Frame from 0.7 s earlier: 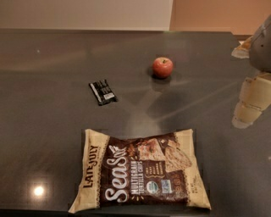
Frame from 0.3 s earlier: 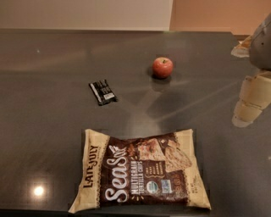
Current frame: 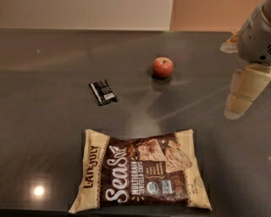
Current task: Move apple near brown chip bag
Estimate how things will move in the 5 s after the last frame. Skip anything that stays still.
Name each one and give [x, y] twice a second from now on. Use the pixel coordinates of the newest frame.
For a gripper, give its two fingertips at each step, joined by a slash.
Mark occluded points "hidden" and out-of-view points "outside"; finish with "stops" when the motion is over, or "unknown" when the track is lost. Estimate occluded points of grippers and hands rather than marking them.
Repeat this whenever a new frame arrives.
robot gripper: [231, 116]/[223, 49] [213, 98]/[208, 41] [196, 86]/[195, 37] [181, 78]/[184, 37] [174, 75]/[178, 39] [168, 76]/[174, 43] [165, 76]/[171, 49] [163, 76]/[168, 55] [161, 75]/[165, 61] [163, 74]/[166, 59] [166, 75]/[169, 60]

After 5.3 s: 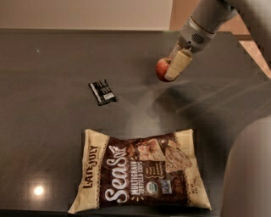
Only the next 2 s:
red apple: [167, 70] [168, 84] [168, 99] [169, 106] [170, 111]
robot gripper: [169, 78]/[170, 61] [172, 93]/[171, 74] [174, 109]/[170, 86] [175, 117]/[170, 93] [177, 122]/[171, 97]

